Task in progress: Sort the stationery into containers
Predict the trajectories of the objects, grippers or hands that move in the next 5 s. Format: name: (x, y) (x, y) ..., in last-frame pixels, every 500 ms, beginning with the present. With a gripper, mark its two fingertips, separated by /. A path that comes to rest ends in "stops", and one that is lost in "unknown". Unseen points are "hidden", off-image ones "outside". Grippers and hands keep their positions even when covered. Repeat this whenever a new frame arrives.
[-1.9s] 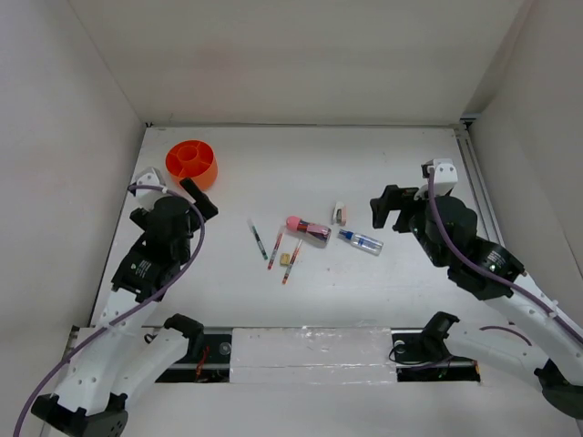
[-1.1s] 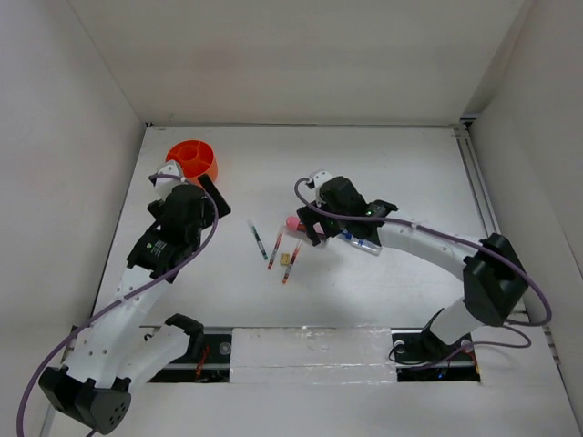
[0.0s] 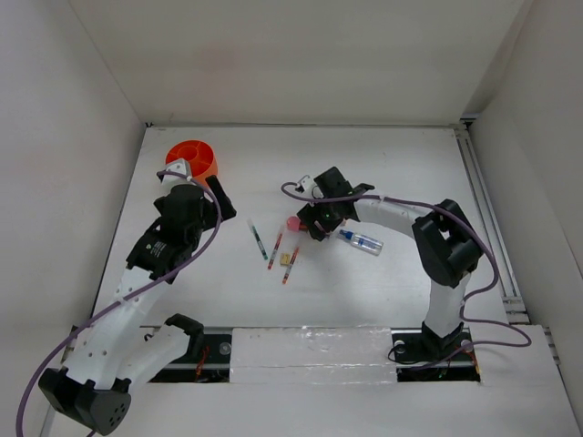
clear tube with pink cap: (308, 229) (308, 224) (312, 198) (312, 181) (301, 181) (282, 190) (274, 190) (279, 184) (261, 164) (236, 140) (209, 127)
robot's left gripper: (194, 213)/(228, 199) (193, 212)/(227, 199) (195, 212)/(229, 199) (215, 196)/(246, 189) (251, 182)/(272, 184) (259, 180)/(278, 181) (272, 184)/(285, 184) (276, 175)/(284, 175) (255, 144)/(266, 141) (225, 119)/(239, 115) (188, 115)/(202, 110)
robot's right gripper: (313, 237)/(328, 222) (313, 235)/(324, 224) (314, 219)/(328, 208) (314, 194)/(331, 186) (301, 199)/(317, 190) (281, 212)/(295, 202) (274, 213)/(286, 202) (272, 212)/(290, 195) (359, 188)/(393, 183) (394, 197)/(428, 197) (368, 210)/(400, 204)

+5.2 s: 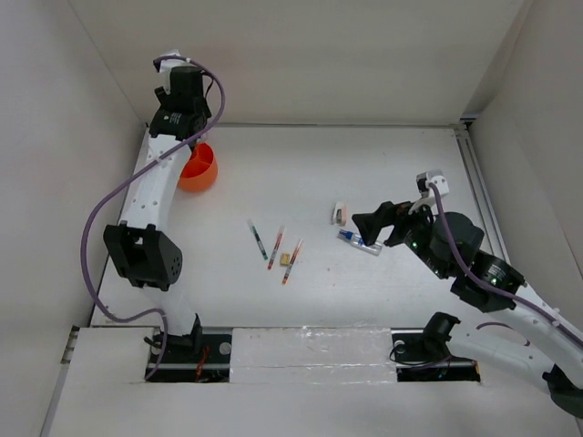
clear tube with pink cap: (197, 123) (178, 134) (179, 136) (182, 146) (187, 148) (191, 155) (191, 155) hidden hidden (191, 155) (191, 155)
robot's left gripper: (180, 114)/(193, 109) (165, 129)/(176, 124) (168, 131)/(179, 125) (172, 144)/(182, 138) (176, 144)/(187, 138) (159, 129)/(188, 112) (145, 105)/(176, 84) (165, 169)/(196, 149) (174, 192)/(203, 174) (177, 189)/(206, 173) (178, 189)/(207, 172)
robot's right gripper: (354, 213)/(385, 205) (340, 221)/(368, 211) (337, 223)/(364, 212) (335, 226)/(361, 213) (333, 226)/(358, 213) (332, 226)/(358, 213) (330, 220)/(361, 214) (316, 223)/(346, 227) (297, 232)/(319, 236) (285, 263)/(305, 266) (285, 266)/(305, 268)

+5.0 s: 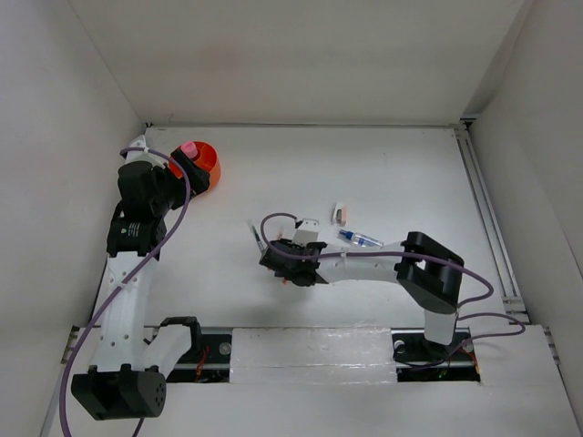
orange pen: (291, 261) (291, 261) hidden hidden (276, 218) (251, 201) (247, 208) (229, 186) (197, 136) (180, 111) (183, 124)
robot's left gripper: (178, 189)/(207, 172) (177, 189)/(206, 172) (174, 189)/(203, 172) (197, 181)/(223, 169) (238, 193)/(250, 184) (238, 191)/(250, 183) (238, 189)/(246, 184) (235, 185)/(237, 184) (188, 118)/(190, 117) (157, 89)/(159, 88) (167, 107)/(169, 106)
robot's right gripper: (285, 266)/(305, 268) (290, 268)/(301, 269) (297, 269)/(297, 269) (307, 261)/(307, 261) (274, 210)/(274, 210) (258, 207)/(258, 207) (249, 211)/(249, 211) (236, 225)/(259, 207) (274, 219)/(297, 203) (282, 242)/(304, 225) (283, 257)/(304, 240)

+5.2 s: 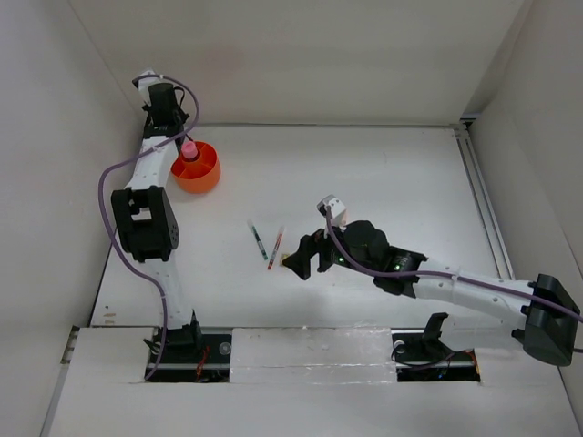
orange pen: (184, 130) (188, 143) (189, 145) hidden hidden (188, 150) (188, 150) (188, 150) (188, 150) hidden hidden
robot's left gripper: (172, 114)/(174, 112) (178, 126)/(180, 124) (179, 127)/(181, 125) (185, 130)/(187, 128) (187, 134)/(200, 127) (172, 121)/(199, 105) (143, 90)/(171, 63) (163, 163)/(192, 141) (172, 184)/(202, 166) (176, 184)/(206, 167) (178, 184)/(208, 167)
robot's right gripper: (283, 261)/(303, 244) (285, 268)/(305, 252) (285, 267)/(305, 251) (285, 266)/(305, 250) (286, 268)/(306, 252) (280, 264)/(304, 251) (272, 236)/(291, 231) (282, 229)/(296, 227) (280, 226)/(293, 225) (272, 237)/(286, 236) (274, 243)/(286, 243)

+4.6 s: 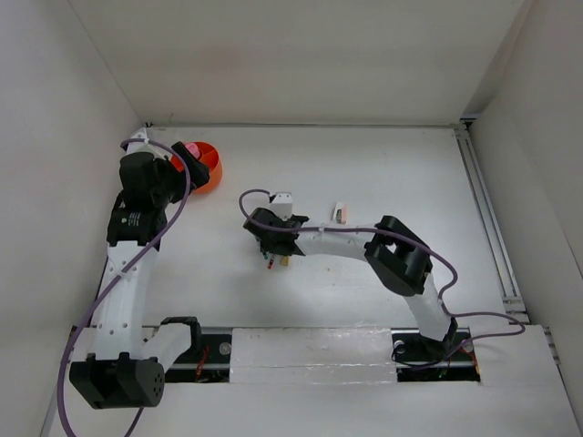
red pen: (275, 248) (275, 248) (275, 248) (275, 246) (276, 236) (270, 202) (249, 192) (239, 192) (225, 167) (207, 136) (195, 125)
robot's left gripper: (177, 184)/(207, 167) (178, 184)/(208, 168) (177, 184)/(207, 167) (177, 184)/(207, 167) (181, 183)/(210, 168) (218, 173)/(239, 163) (224, 175)/(243, 165) (234, 166)/(235, 165) (209, 121)/(211, 120) (189, 86)/(191, 85) (186, 105)/(188, 104)
robot's right gripper: (270, 241)/(285, 240) (275, 244)/(285, 244) (275, 248)/(283, 248) (277, 247)/(279, 247) (283, 242)/(285, 242) (271, 200)/(273, 200) (246, 189)/(248, 188) (238, 193)/(240, 192) (275, 187)/(302, 177) (297, 201)/(323, 191) (297, 212)/(322, 201)

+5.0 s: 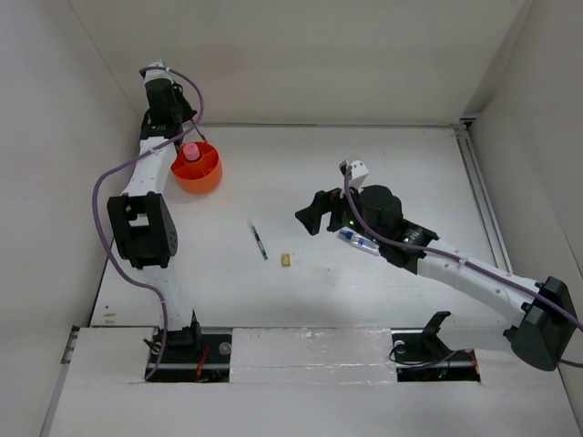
red pen: (195, 126) (199, 137) (196, 141) hidden (191, 149) hidden hidden hidden hidden hidden hidden
green pen: (258, 239) (258, 239) (258, 239) (258, 239) (258, 239) (258, 239) (261, 238) (262, 233) (279, 198) (256, 193) (248, 190)
robot's left gripper: (186, 105)/(188, 104) (188, 117)/(190, 116) (188, 124)/(190, 123) (183, 128)/(196, 122) (145, 56)/(178, 36) (150, 122)/(175, 95) (155, 147)/(181, 122) (161, 155)/(187, 132) (228, 176)/(245, 163) (235, 171)/(248, 160) (242, 166)/(243, 165)
robot's right gripper: (297, 212)/(322, 201) (296, 216)/(321, 205) (295, 216)/(321, 205) (295, 217)/(320, 206) (263, 226)/(287, 213) (259, 248)/(277, 235) (259, 242)/(269, 235) (264, 242)/(264, 242) (282, 202)/(282, 202) (257, 193)/(257, 193) (247, 192)/(247, 192)

